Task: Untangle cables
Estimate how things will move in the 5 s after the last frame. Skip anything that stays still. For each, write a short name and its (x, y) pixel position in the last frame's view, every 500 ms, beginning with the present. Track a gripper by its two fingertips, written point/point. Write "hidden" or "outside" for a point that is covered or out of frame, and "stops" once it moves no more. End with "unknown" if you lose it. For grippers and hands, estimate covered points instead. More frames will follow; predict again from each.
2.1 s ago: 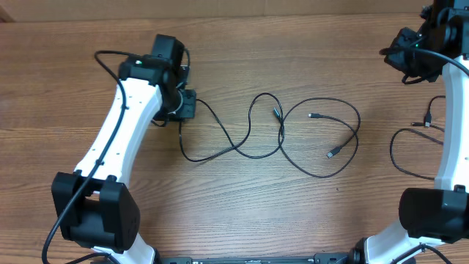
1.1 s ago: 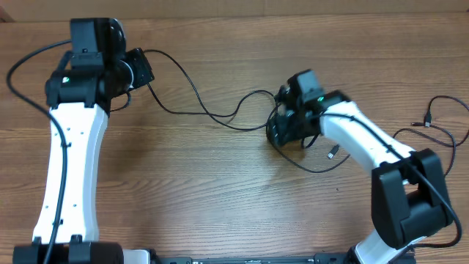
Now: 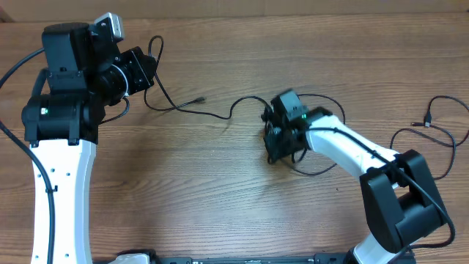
thin black wavy cable: (202, 95) (207, 96) (213, 97) (218, 100) (226, 102) (227, 100) (221, 99) stops
black looped USB cable: (309, 133) (289, 98) (330, 89) (381, 93) (381, 93) (380, 93) (380, 93) (398, 94) (398, 97) (390, 98) (391, 98)
robot's left gripper: (153, 62)/(153, 62) (161, 77)/(161, 77) (172, 91)/(172, 91) (171, 93)/(171, 93) (210, 88)/(211, 88) (200, 102)/(222, 104) (194, 105)/(216, 107) (194, 107)/(215, 109) (190, 102)/(211, 104) (133, 87)/(160, 80) (123, 95)/(151, 86)
robot's right gripper: (272, 150)/(272, 150) (272, 64)/(272, 64) (405, 2)/(405, 2) outside (419, 53)/(437, 65) (391, 78)/(412, 96) (384, 71)/(398, 92) (399, 91)/(399, 91) outside (368, 69)/(395, 88) (271, 94)/(299, 93)

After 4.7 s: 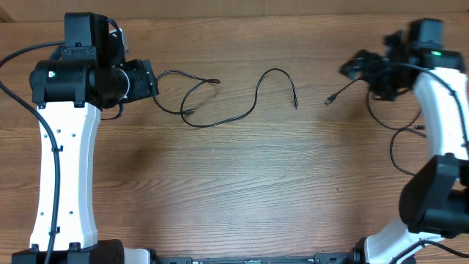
thin black wavy cable: (220, 99) (220, 99) (220, 99) (226, 98) (296, 88) (382, 77) (408, 89) (403, 101) stops
robot's left gripper: (129, 90)/(157, 82) (110, 99)/(141, 89) (103, 105)/(133, 92) (104, 108)/(133, 95) (104, 107)/(133, 94) (102, 104)/(134, 90) (100, 100)/(136, 87) (117, 118)/(158, 110) (120, 155)/(160, 147) (111, 171)/(154, 165) (114, 185)/(157, 179)
robot's right gripper: (341, 72)/(367, 86) (230, 98)/(259, 91) (185, 81)/(209, 96) (203, 94)/(203, 94) (320, 38)/(320, 38) (466, 62)/(466, 62) (439, 64)/(468, 87) (348, 77)/(386, 86) (345, 101)/(384, 109) (352, 131)/(394, 138) (349, 132)/(390, 139)

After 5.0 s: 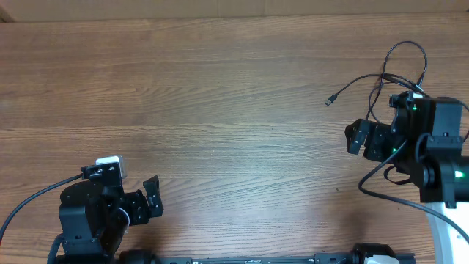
robot's left gripper: (114, 185)/(157, 179) (114, 186)/(157, 179) (114, 186)/(157, 179) (114, 186)/(157, 179) (114, 186)/(157, 179) (114, 186)/(157, 180) (119, 156)/(159, 155) (125, 154)/(165, 155) stops
robot's right gripper: (349, 132)/(390, 139) (366, 119)/(413, 120) (353, 141)/(396, 138) (341, 148)/(379, 147) stops

